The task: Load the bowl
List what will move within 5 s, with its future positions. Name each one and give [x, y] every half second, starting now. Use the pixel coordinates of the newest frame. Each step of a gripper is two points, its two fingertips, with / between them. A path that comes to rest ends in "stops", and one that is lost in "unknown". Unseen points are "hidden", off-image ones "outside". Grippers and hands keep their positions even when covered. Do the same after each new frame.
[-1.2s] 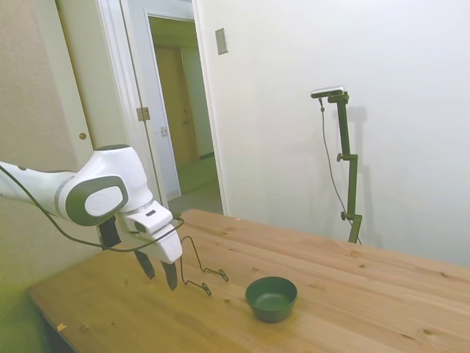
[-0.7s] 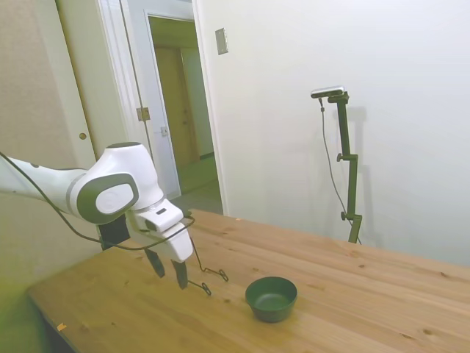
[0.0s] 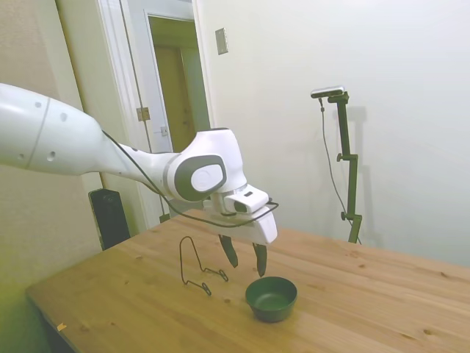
dark green bowl: [271, 299] [271, 299] [271, 299] [271, 299] [271, 299] [271, 299] [271, 299] [270, 299] [269, 297] [245, 273] [224, 255]
gripper: [260, 272]/[236, 264] [269, 277]/[245, 269] [267, 288]/[244, 279] [268, 296]/[245, 287] [268, 298]/[246, 289] [268, 299]/[249, 291] [263, 299]/[256, 296] [257, 296]/[257, 295] [256, 295]/[256, 294] [233, 271]/[233, 271] [205, 240]/[205, 240]

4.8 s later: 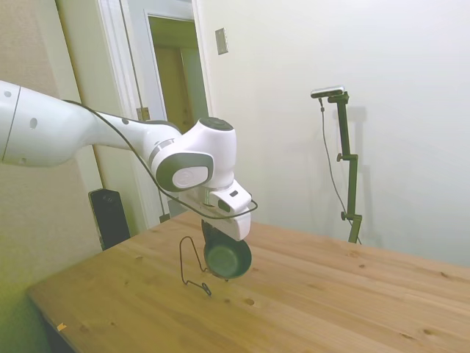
dark green bowl: [228, 256] [218, 255] [208, 254] [204, 257] [201, 259] [201, 263] stops
gripper: [215, 249]/[215, 249] [198, 233]/[198, 233] [196, 239]/[196, 239] [189, 237]/[189, 237] [187, 246]/[187, 246] [189, 249]/[189, 249] [192, 250]/[192, 250] [191, 250]/[191, 250] [191, 250]/[191, 250] [192, 245]/[191, 244] [201, 236]/[197, 233]

